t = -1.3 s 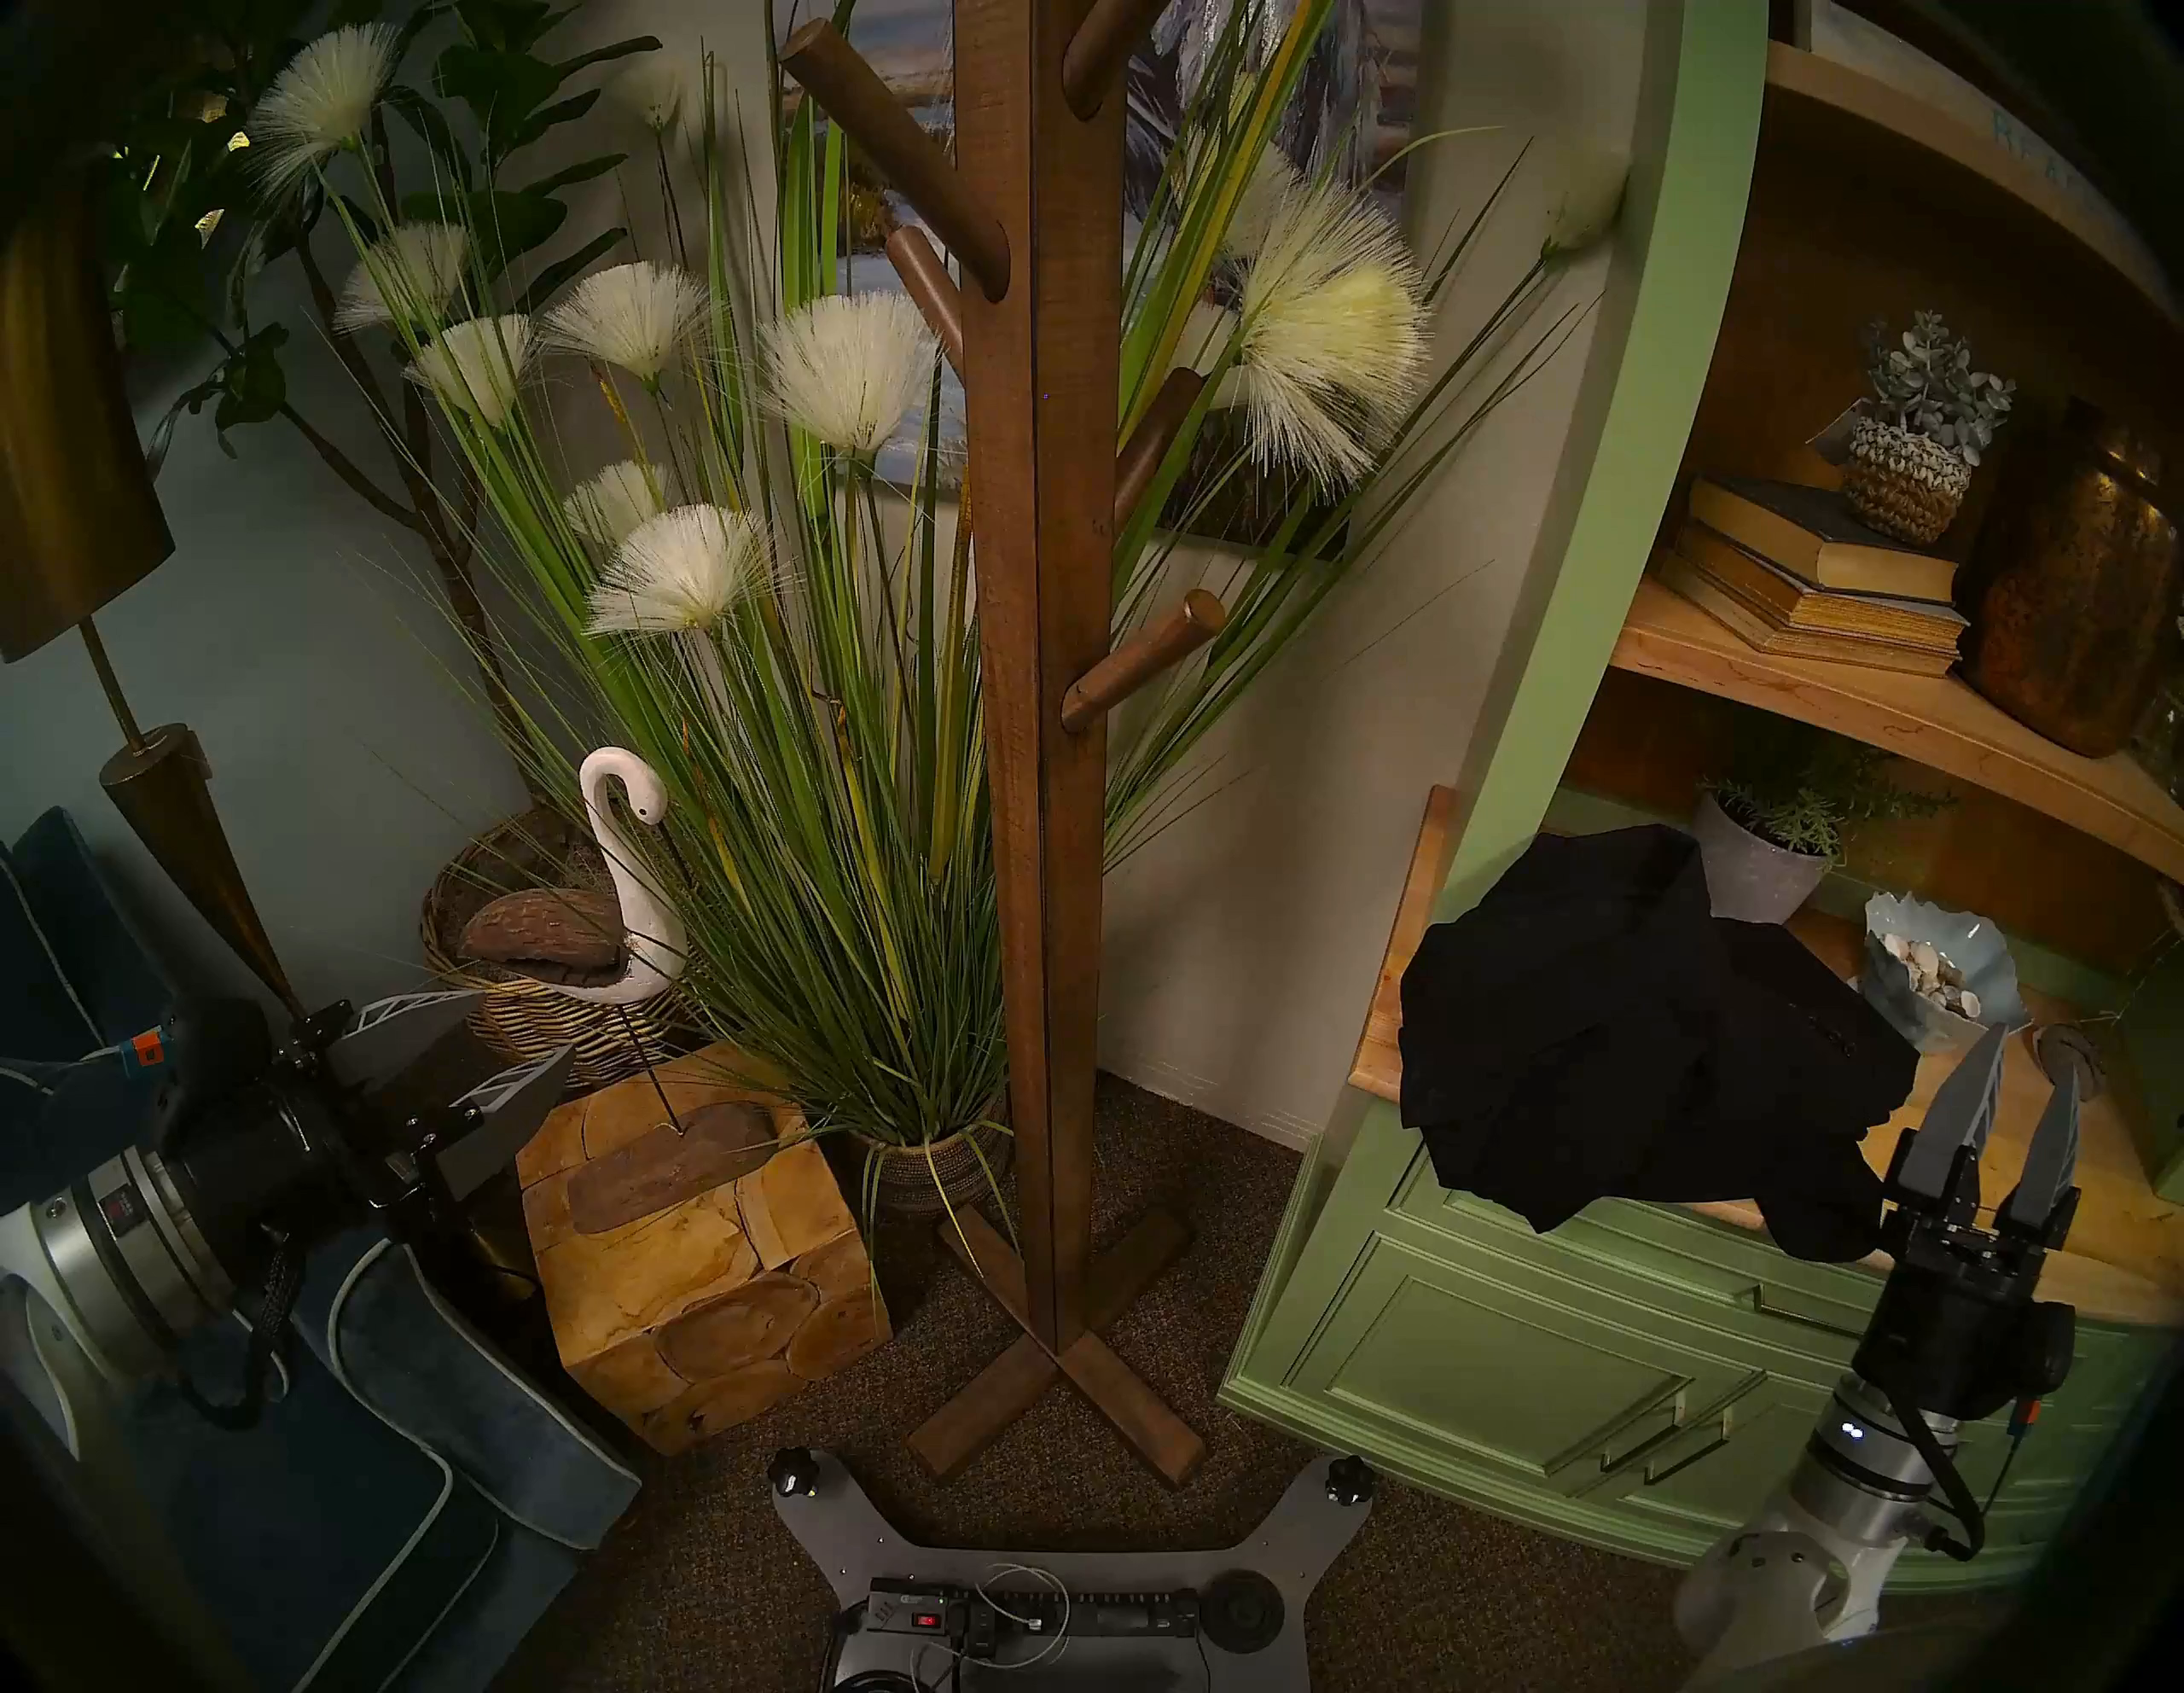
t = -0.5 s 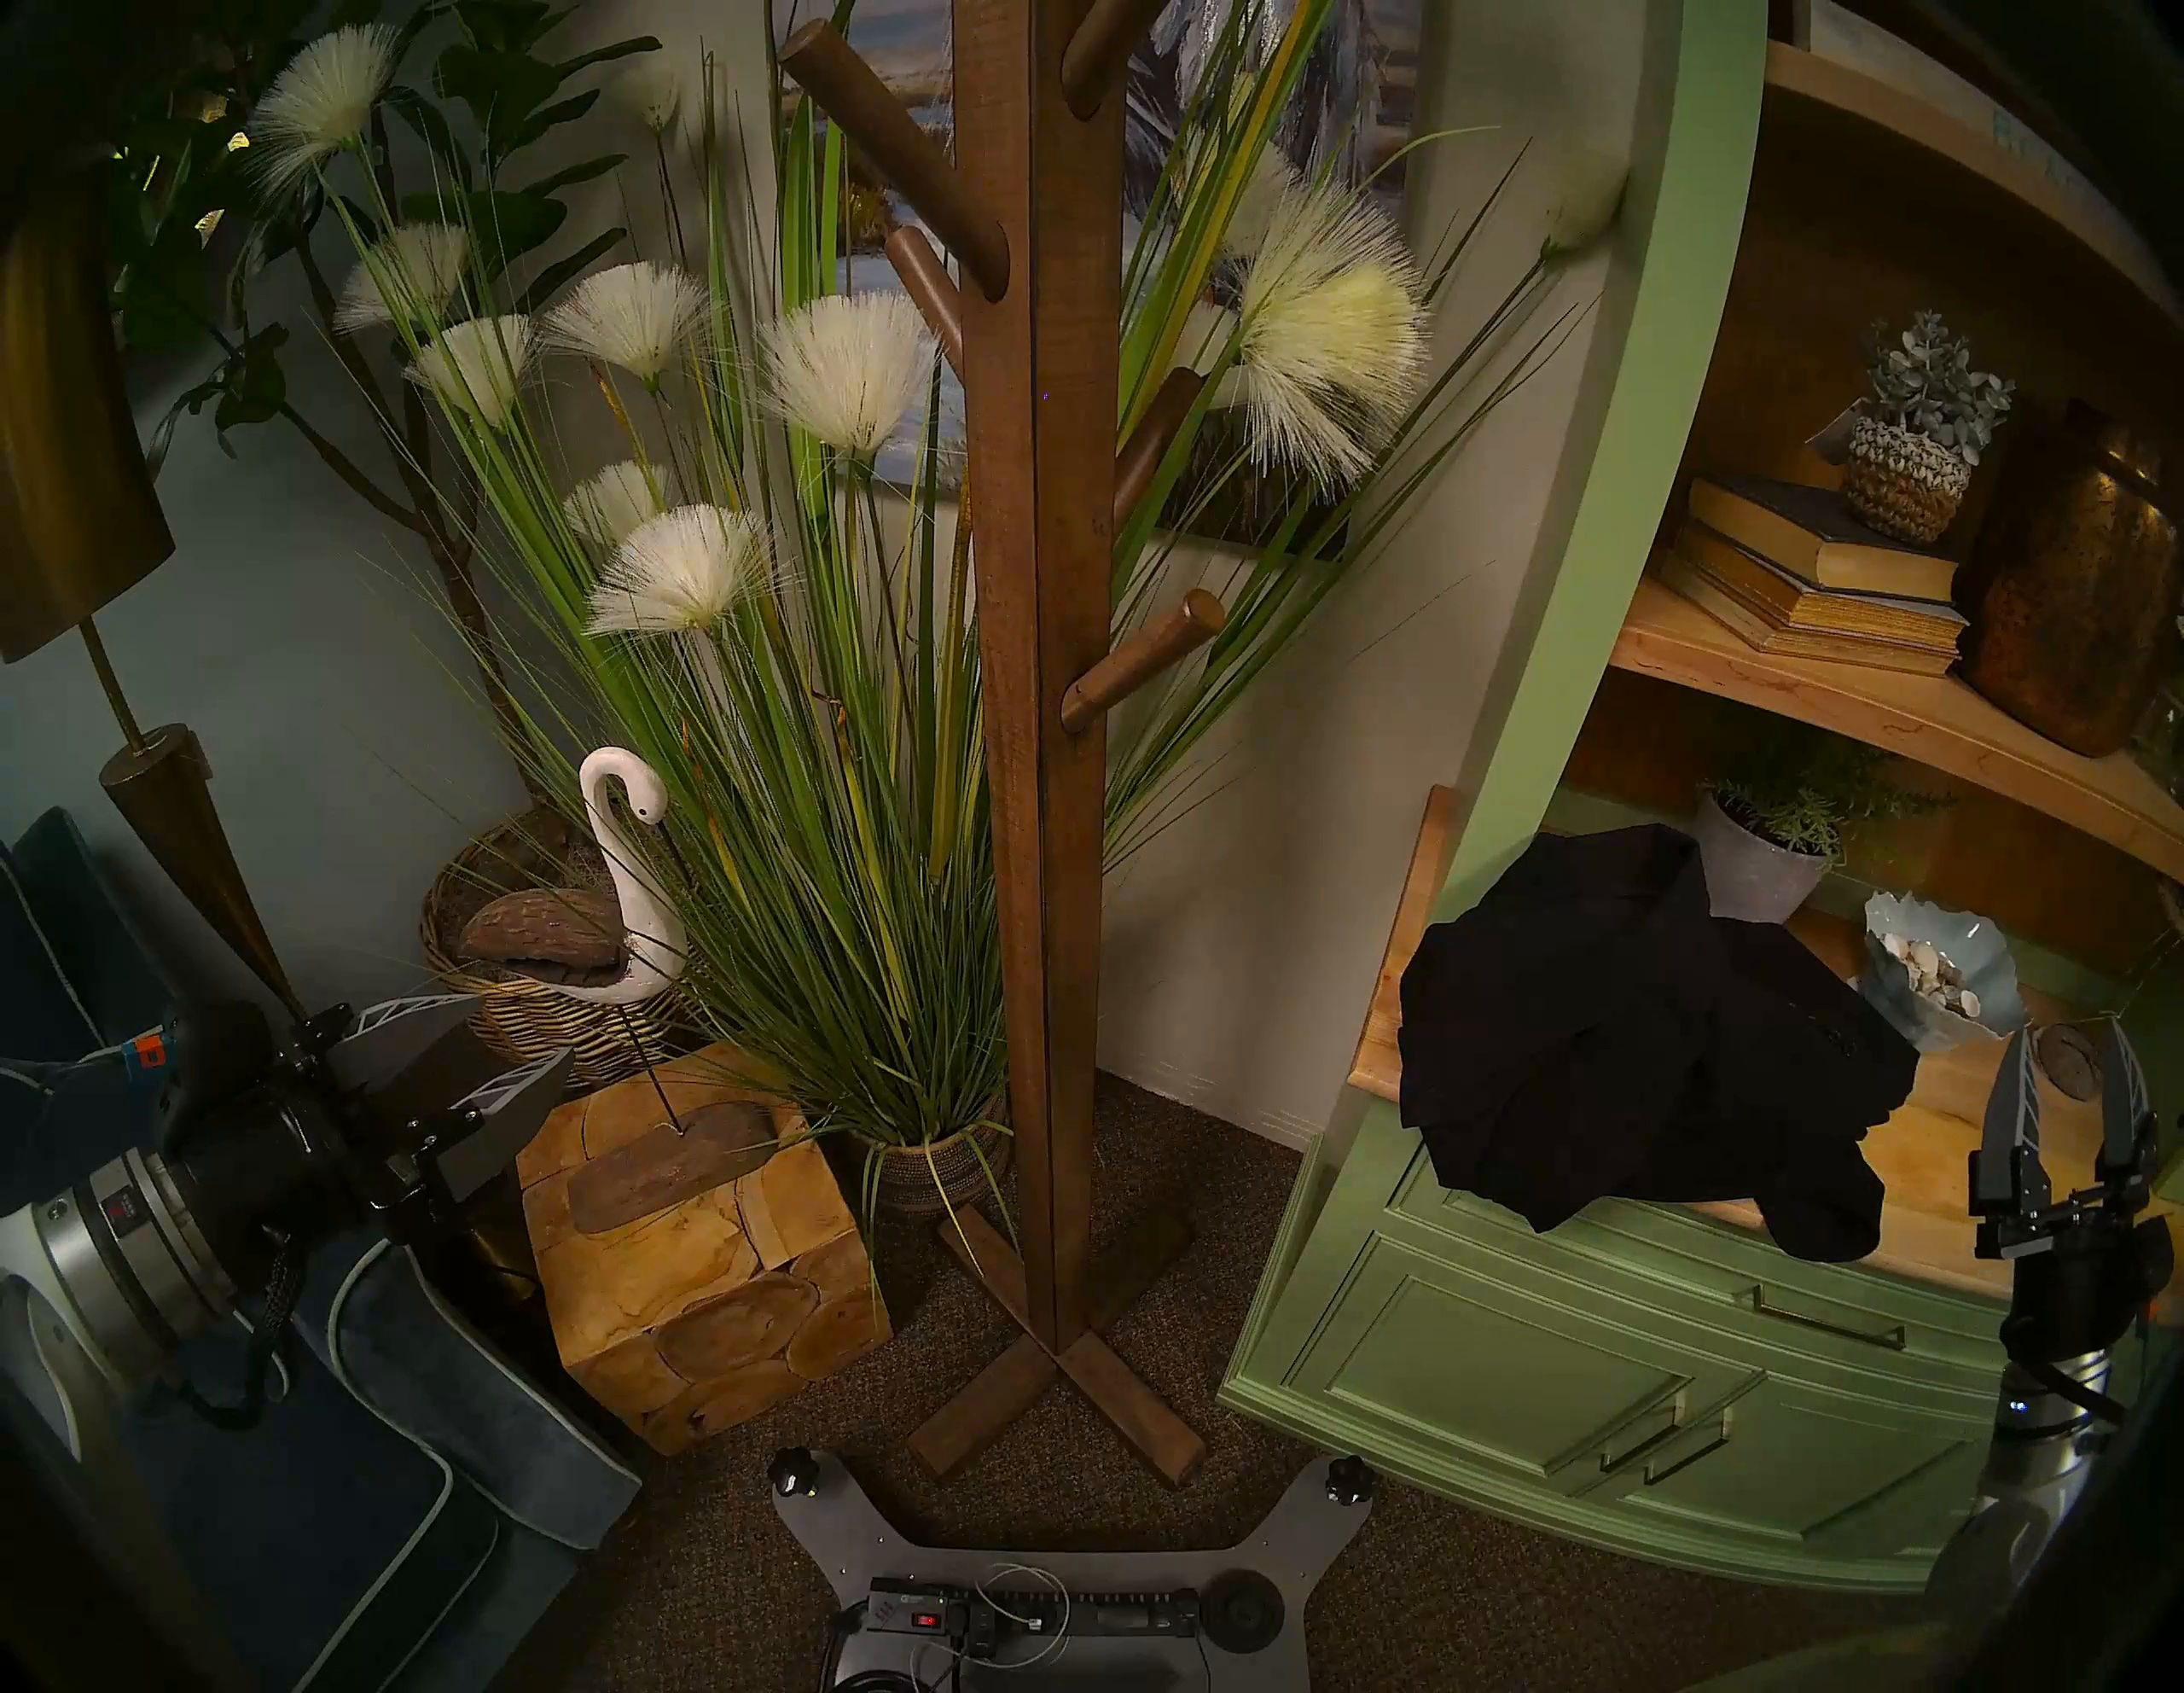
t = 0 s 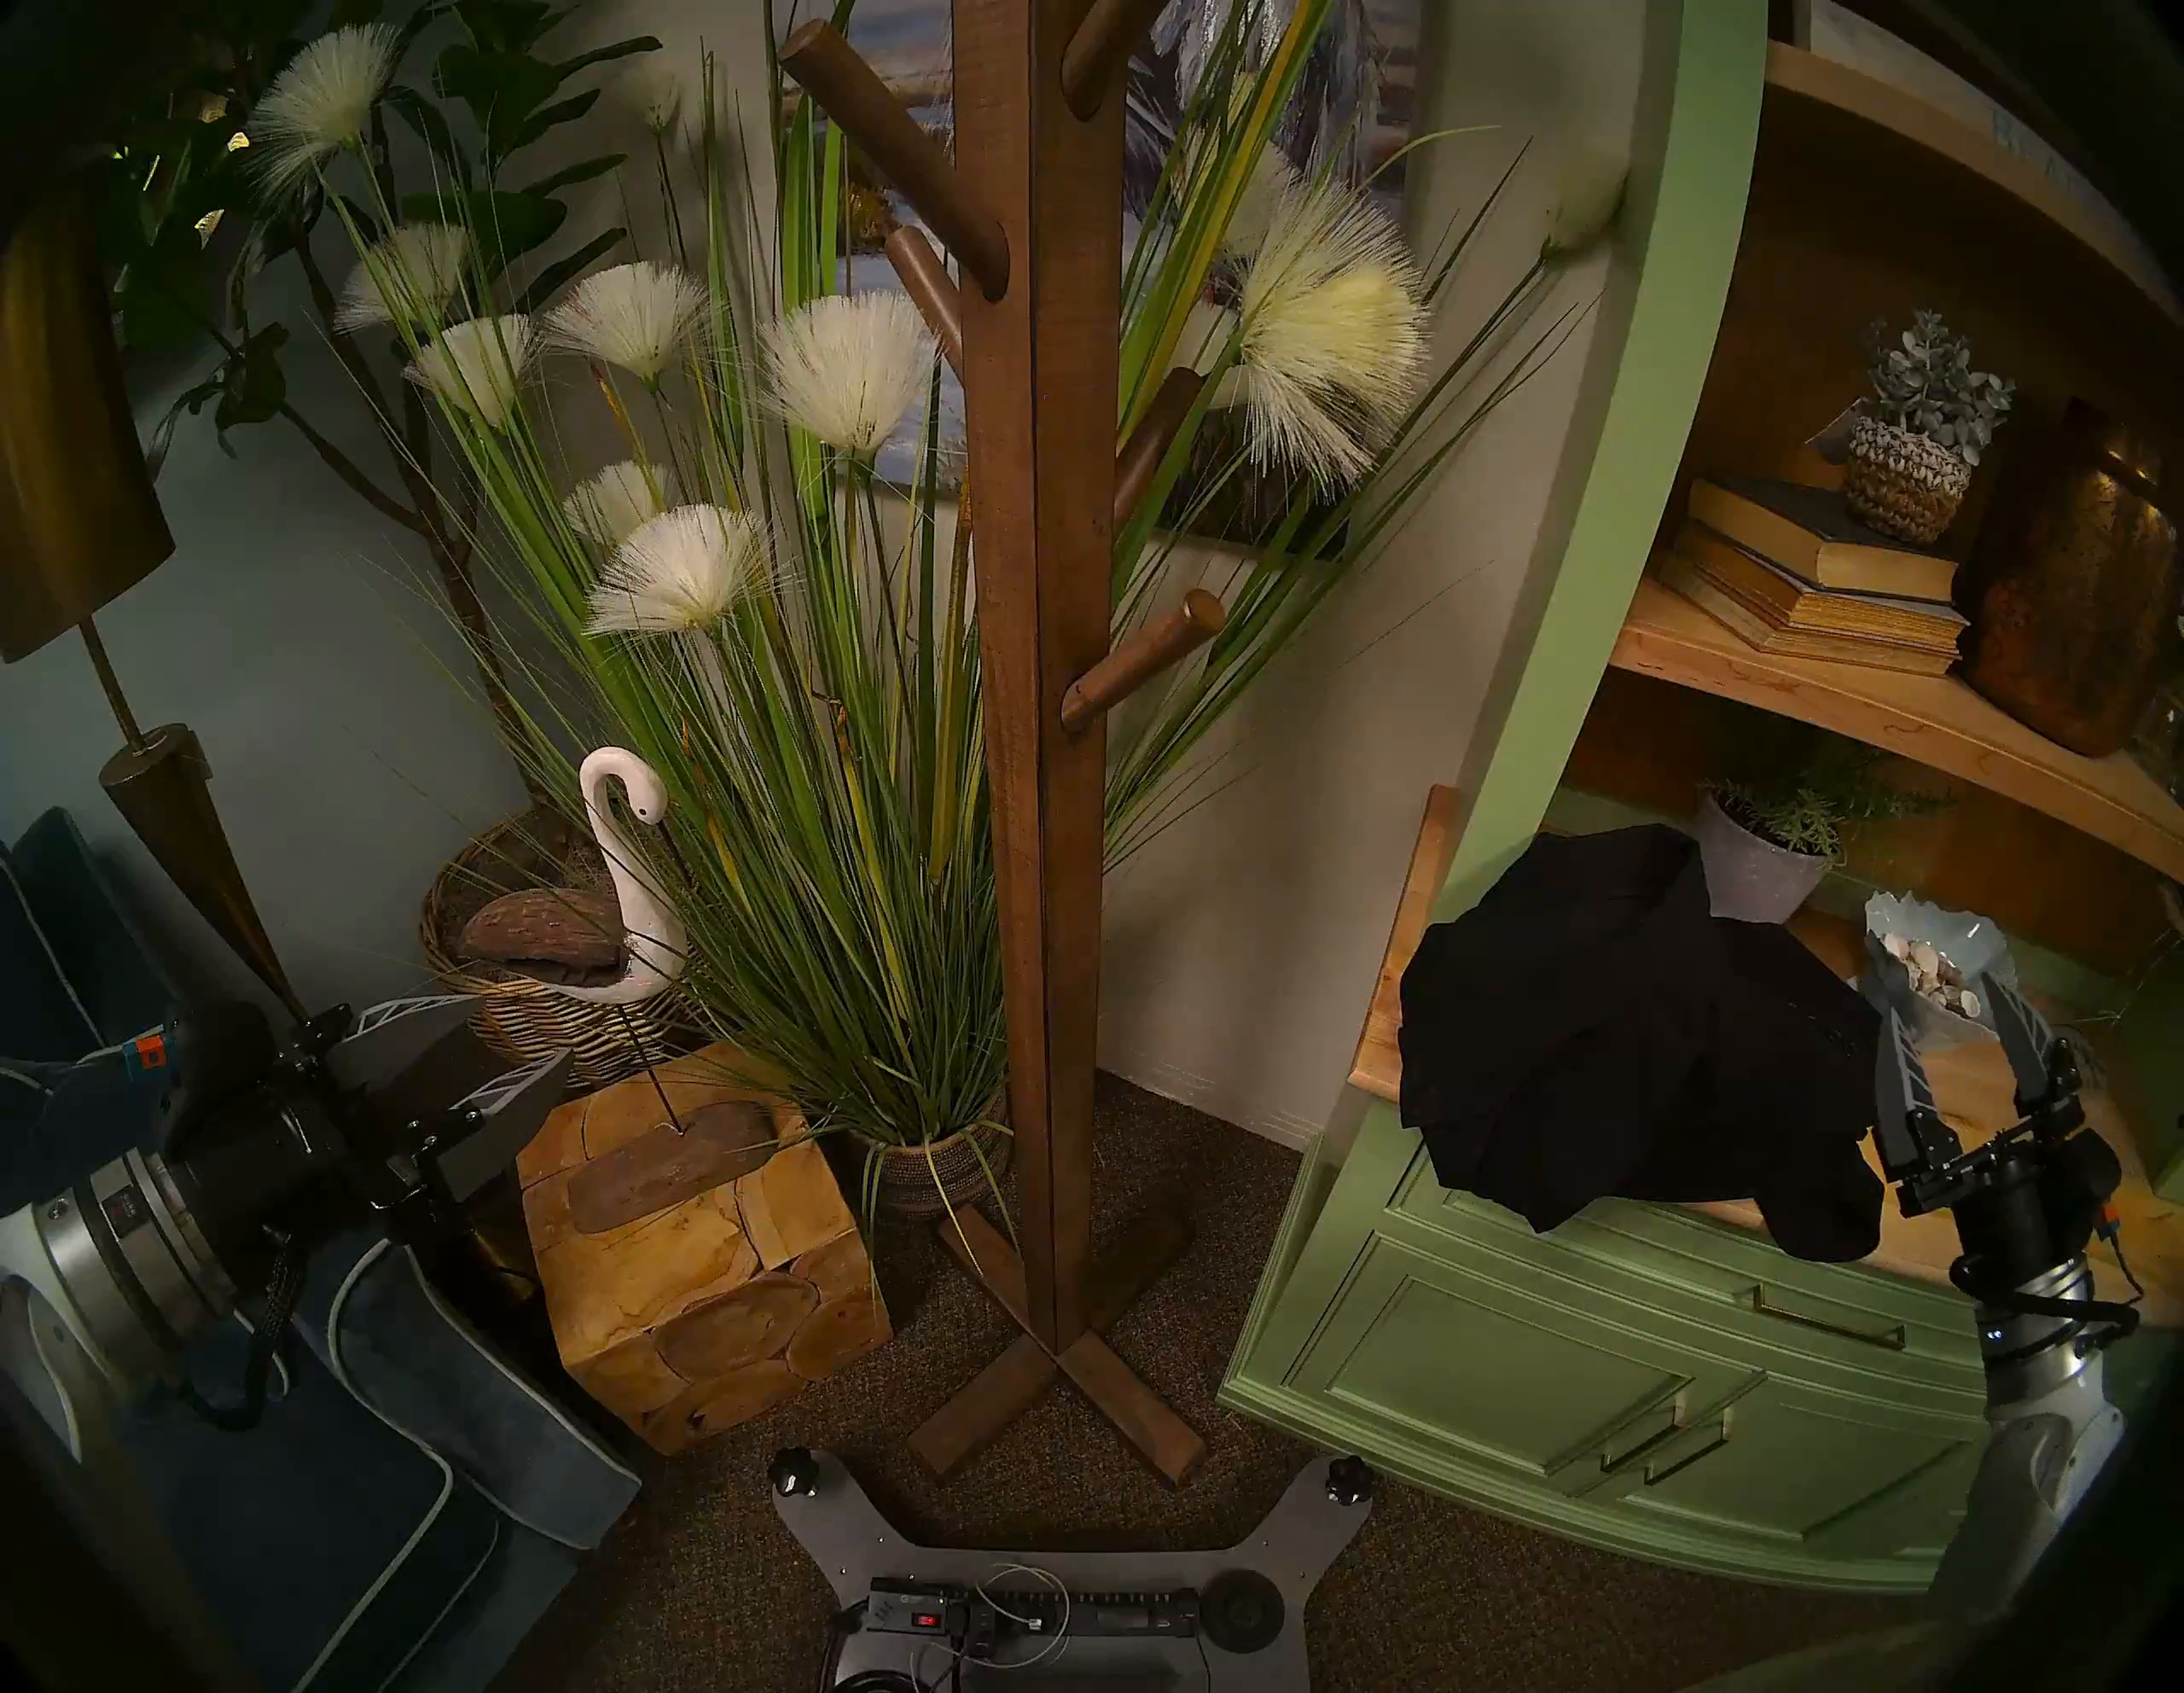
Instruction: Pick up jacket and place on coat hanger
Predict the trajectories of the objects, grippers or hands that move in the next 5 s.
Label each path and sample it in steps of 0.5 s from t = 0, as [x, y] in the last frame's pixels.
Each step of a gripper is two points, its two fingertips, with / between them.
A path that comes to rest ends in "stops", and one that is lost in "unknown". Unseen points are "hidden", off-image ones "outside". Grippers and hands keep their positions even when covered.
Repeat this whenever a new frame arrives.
black jacket: [1641, 1034] [1641, 1034] [1641, 1034] [1641, 1034] [1641, 1034] [1639, 1032] [1628, 1047] [1625, 1048] [1625, 1031] [1621, 1014] [1577, 1009]
robot's right gripper: [2001, 1044]/[1923, 1084] [1946, 1032]/[1865, 1076] [1844, 1024]/[1778, 1088] [1801, 1005]/[1743, 1075] [1795, 976]/[1737, 1039] [1774, 968]/[1712, 1020] [1702, 960]/[1644, 1024] [1667, 1031]/[1665, 1034] [1691, 959]/[1688, 962] [1666, 911]/[1662, 914] [1549, 891]/[1545, 895]

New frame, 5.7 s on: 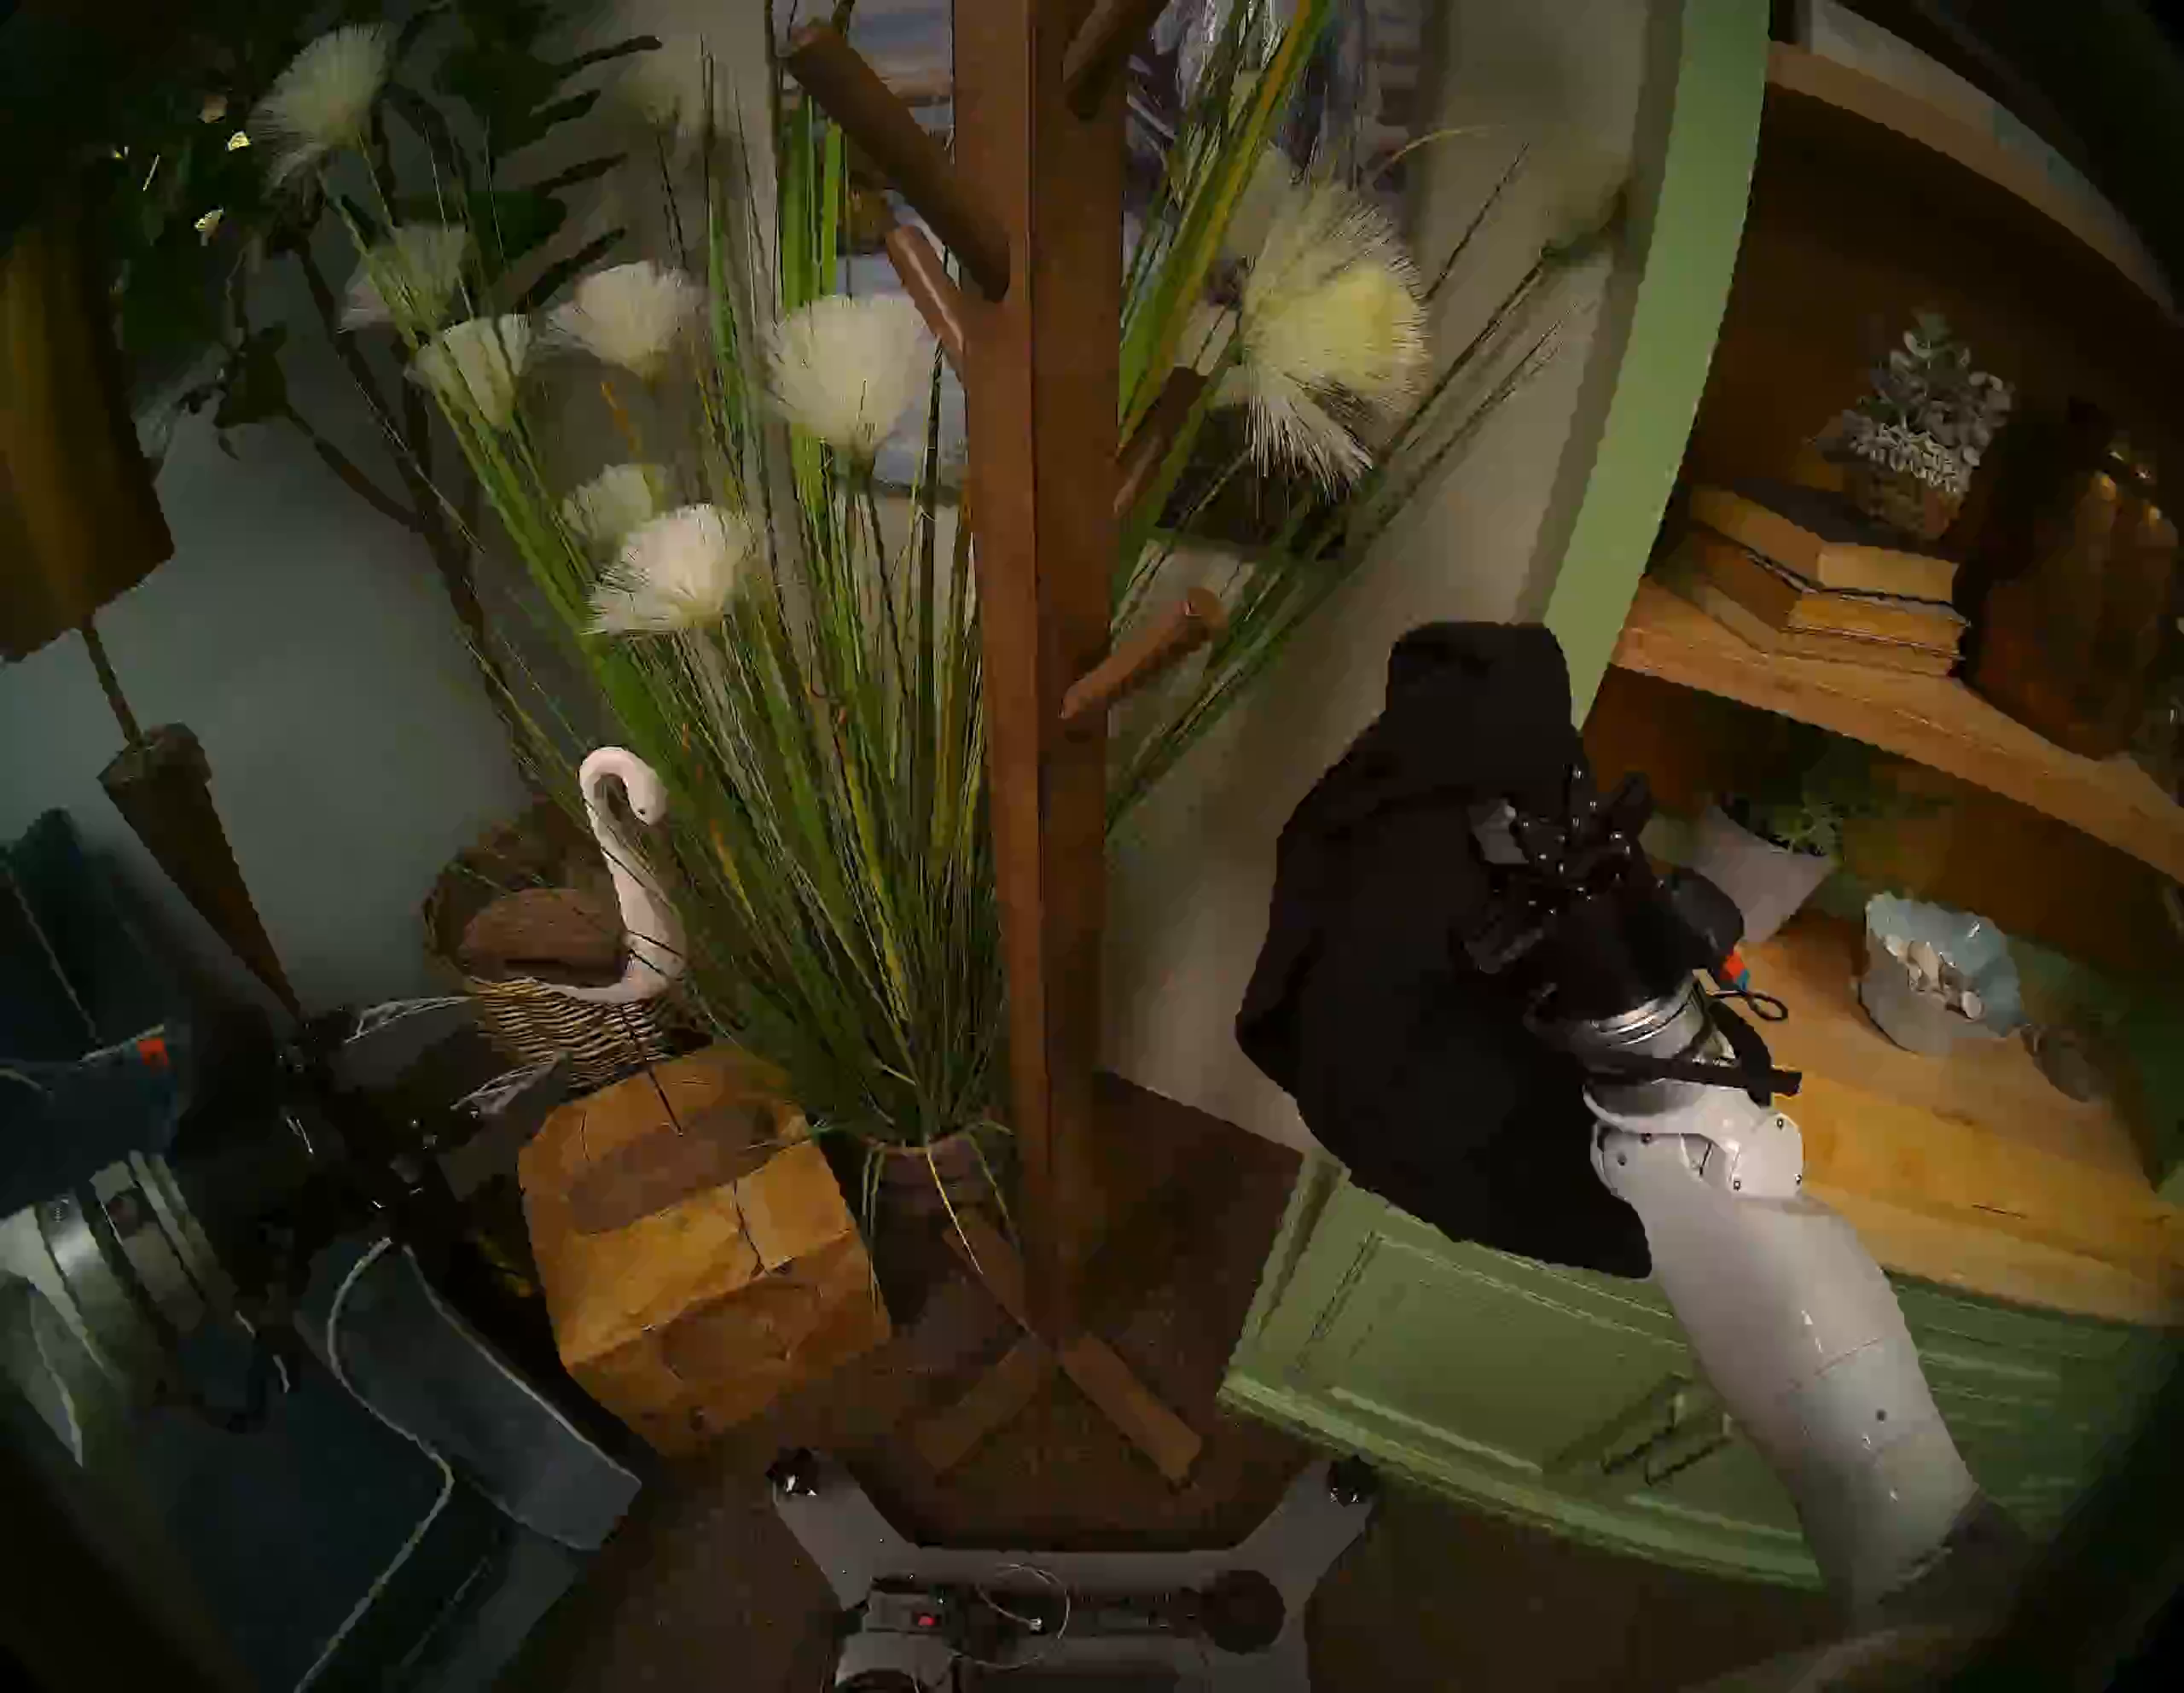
black jacket: [1450, 962] [1290, 887] [1167, 887] [1406, 898] [1333, 884] [1260, 871] [1209, 873] [1246, 935] [1215, 922] [1143, 922] [1173, 903]
robot's right gripper: [1507, 765]/[1502, 770] [1457, 658]/[1452, 664] [1427, 604]/[1420, 612] [1639, 613]/[1632, 619] [1561, 702]/[1554, 708] [1390, 669]/[1384, 675] [1365, 608]/[1359, 613] [1400, 710]/[1394, 714] [1365, 682]/[1359, 686] [1261, 638]/[1254, 643] [1264, 603]/[1258, 607]

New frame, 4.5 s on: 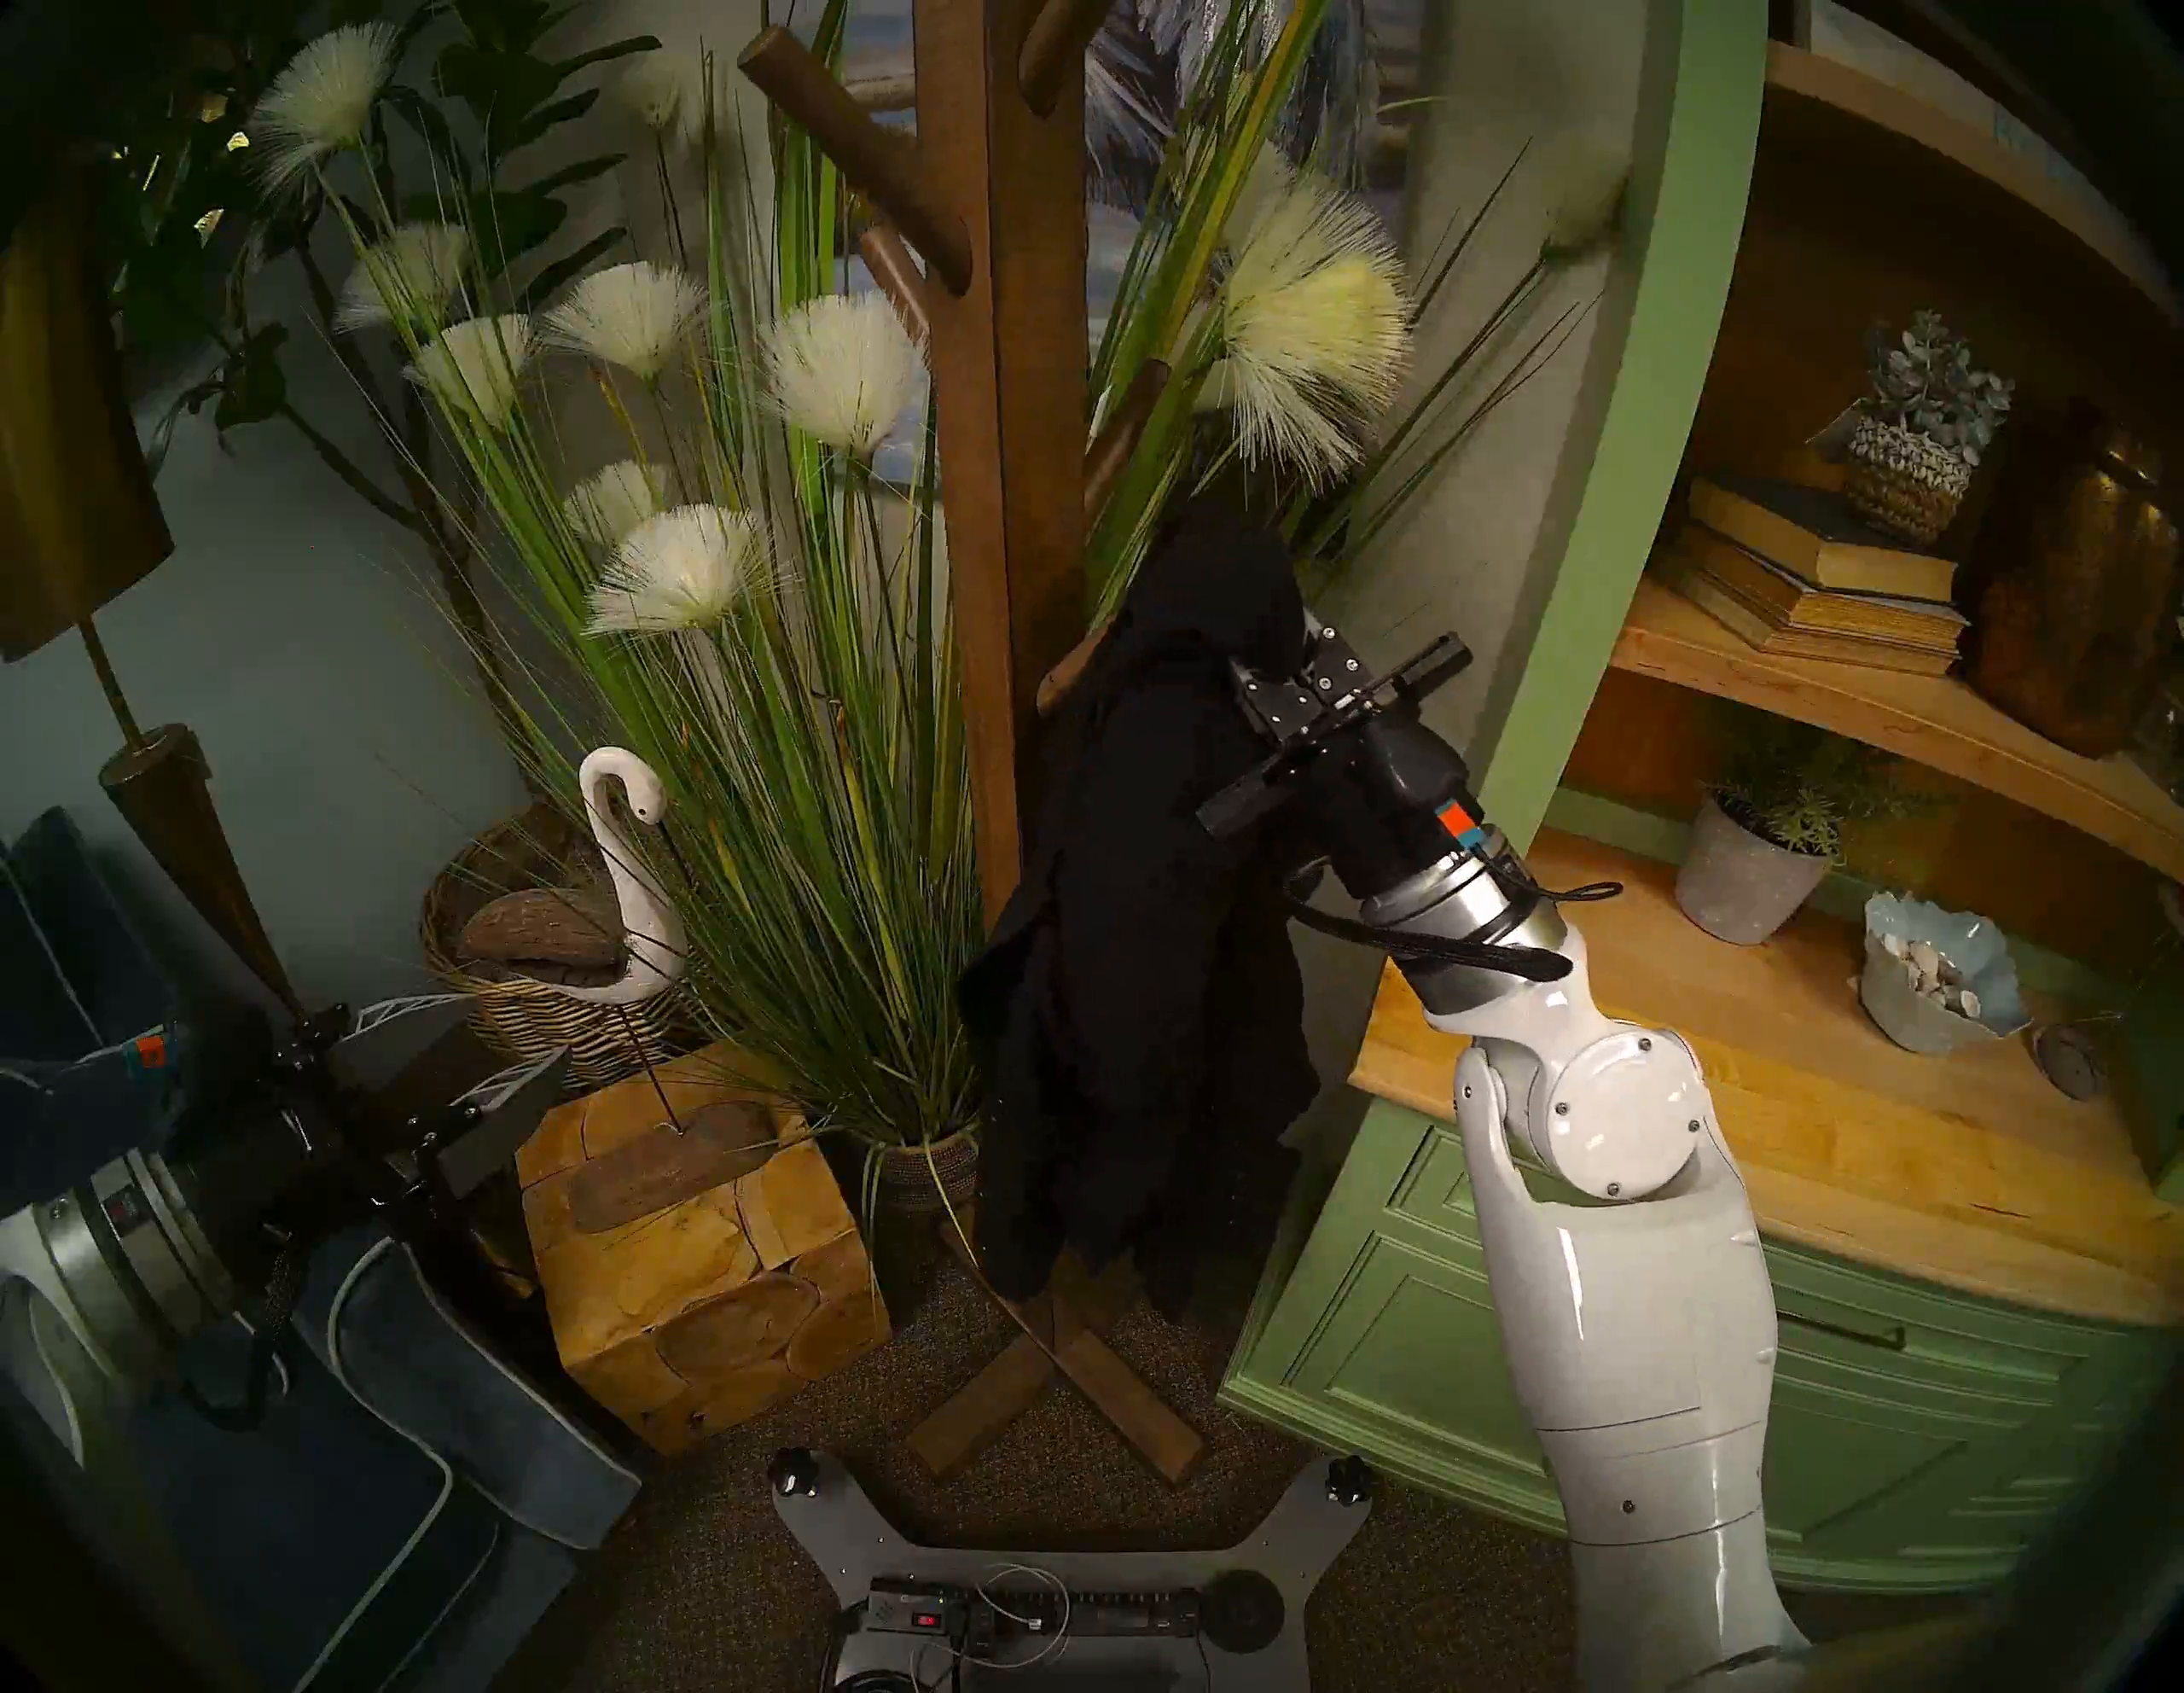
black jacket: [1143, 922] [1173, 903] [1204, 885] [1191, 898] [1150, 949] [1222, 881] [1227, 832] [1233, 784] [1227, 763] [1199, 784] [1186, 810]
robot's right gripper: [1261, 638]/[1254, 643] [1264, 603]/[1258, 607] [1343, 621]/[1337, 626] [1325, 646]/[1322, 653] [1300, 632]/[1297, 640] [1291, 592]/[1288, 600] [1288, 535]/[1285, 544] [1305, 447]/[1302, 455] [1282, 375]/[1279, 385] [1176, 420]/[1173, 428] [1204, 388]/[1180, 473]

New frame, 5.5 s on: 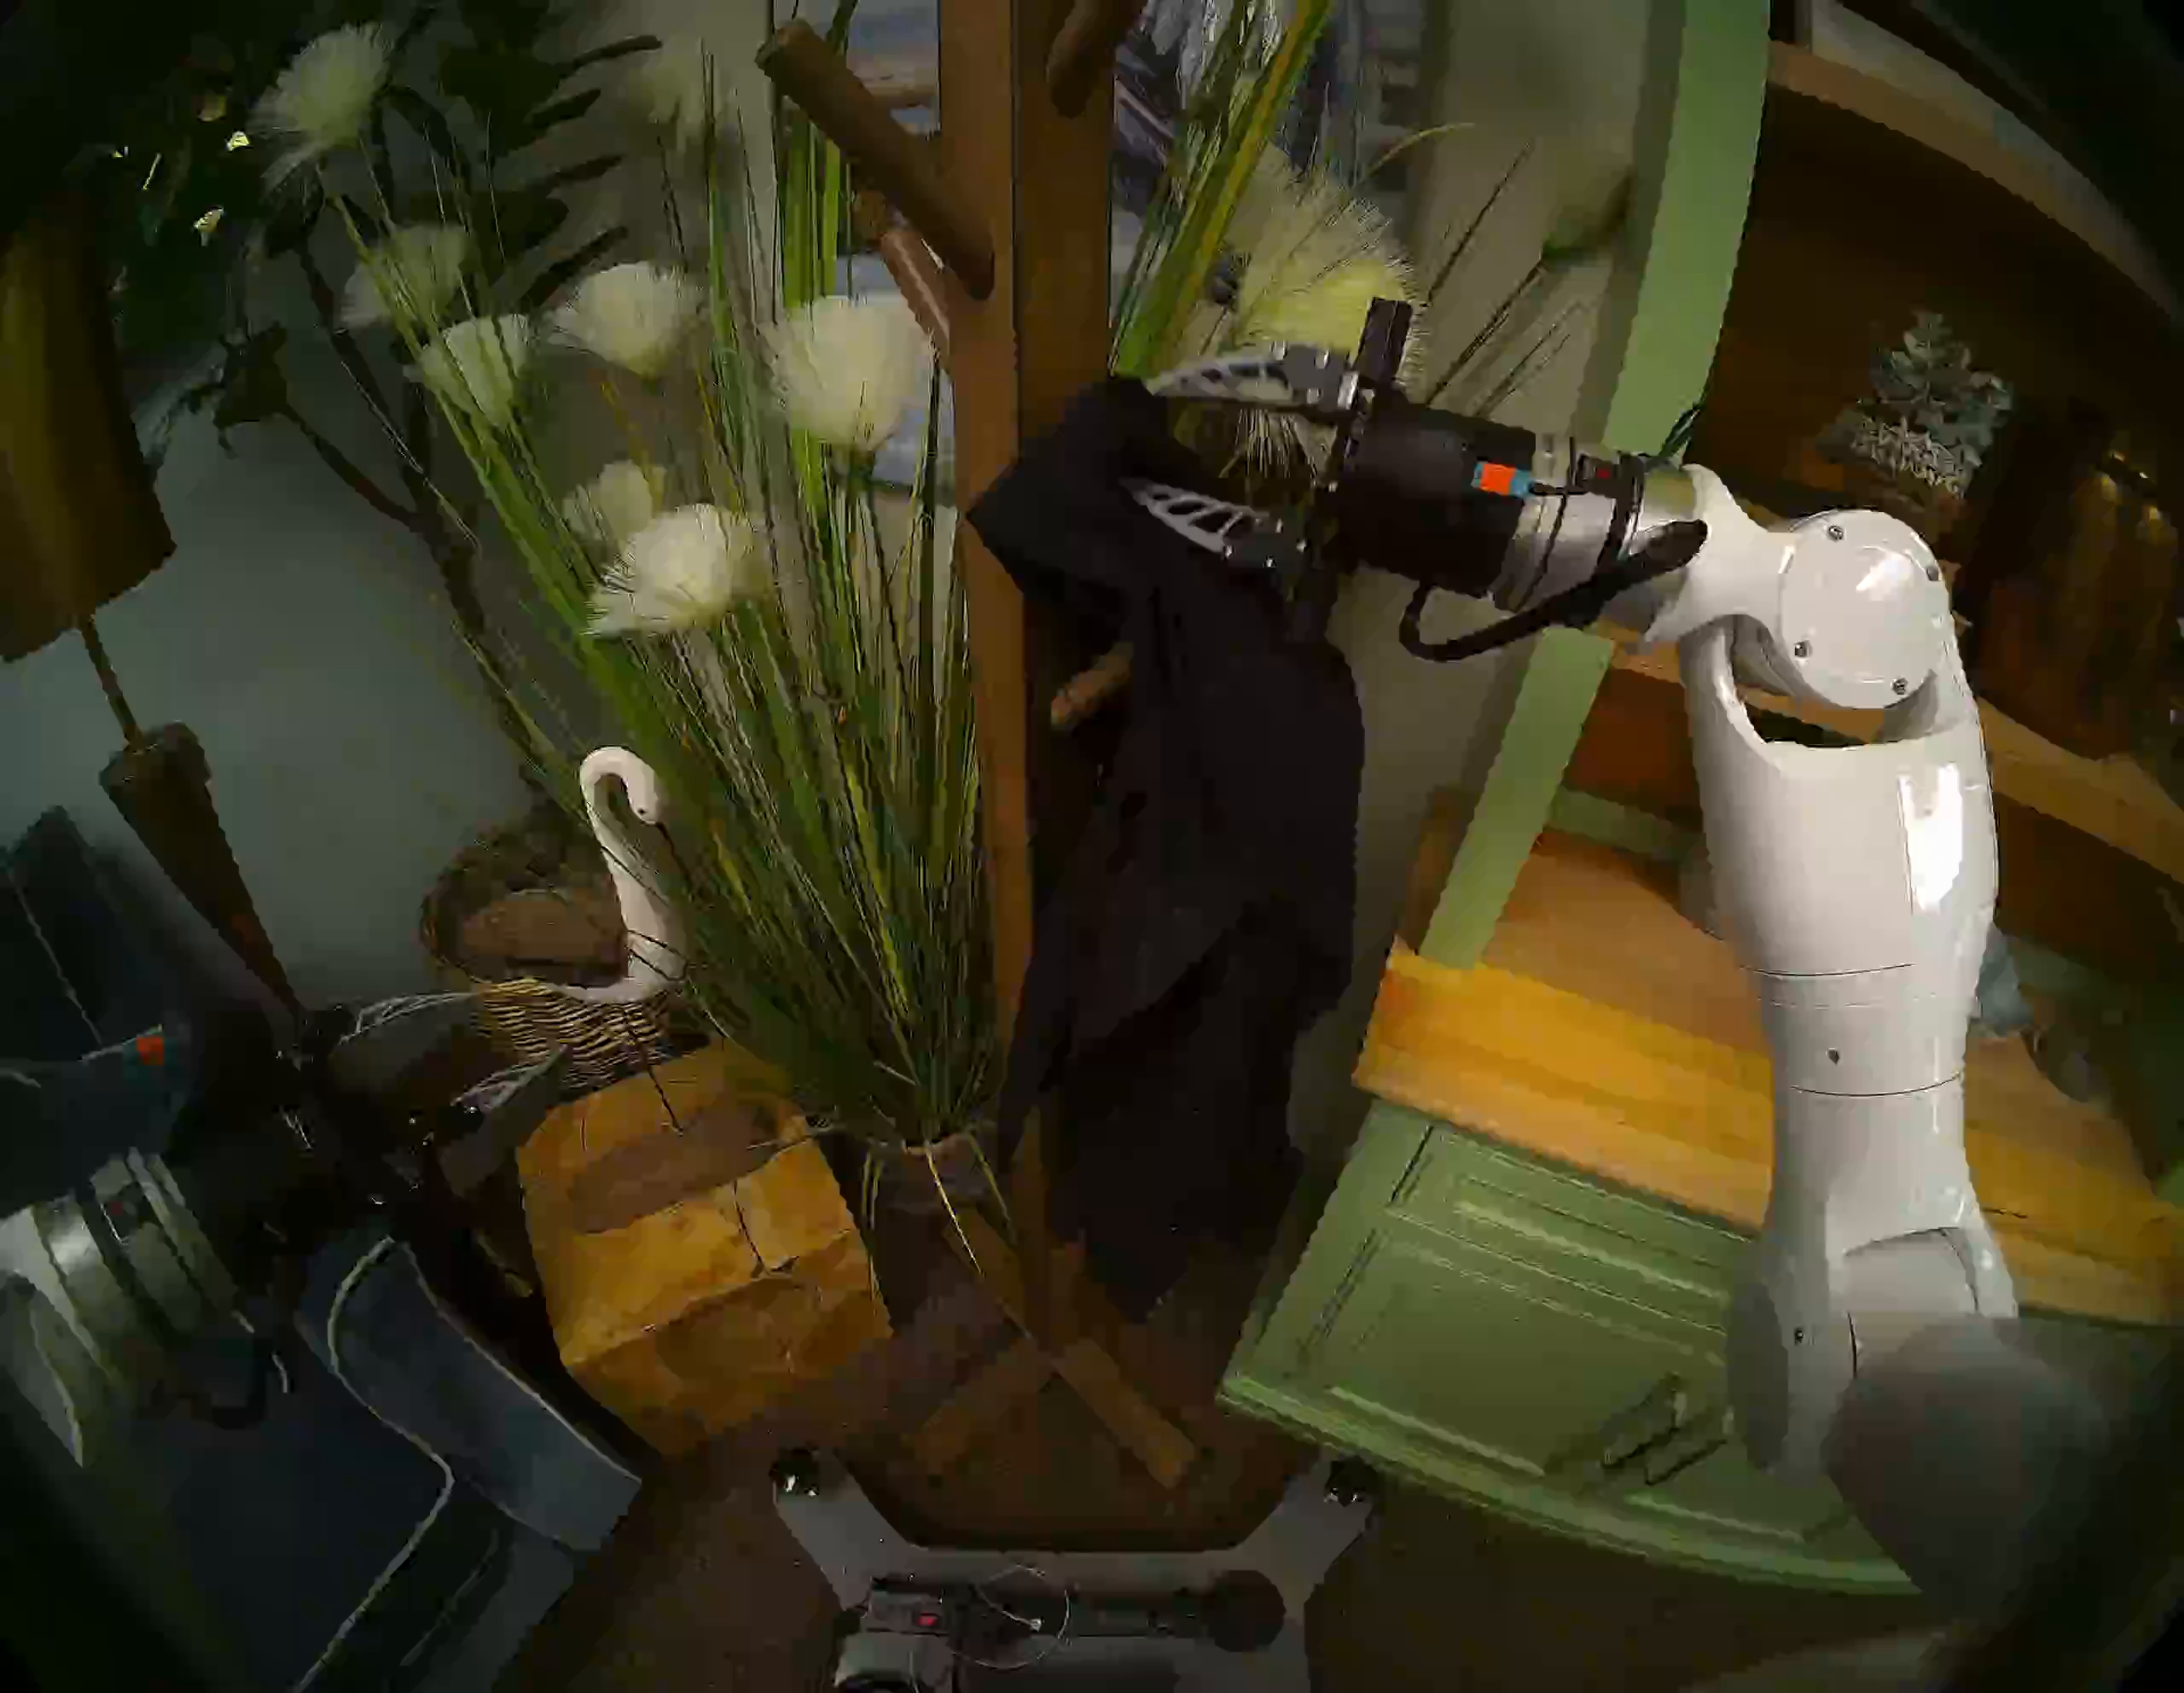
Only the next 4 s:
black jacket: [1184, 840] [1167, 881] [1165, 890] [1143, 958] [1132, 984] stops
robot's right gripper: [1244, 380]/[1208, 532] [1237, 481]/[1236, 486] [1262, 525]/[1261, 530] [1236, 517]/[1225, 568] [1246, 481]/[1208, 652] [1419, 339]/[1318, 529] [1681, 430]/[1551, 534] [1751, 632]/[1635, 683] [1814, 781]/[1711, 805]

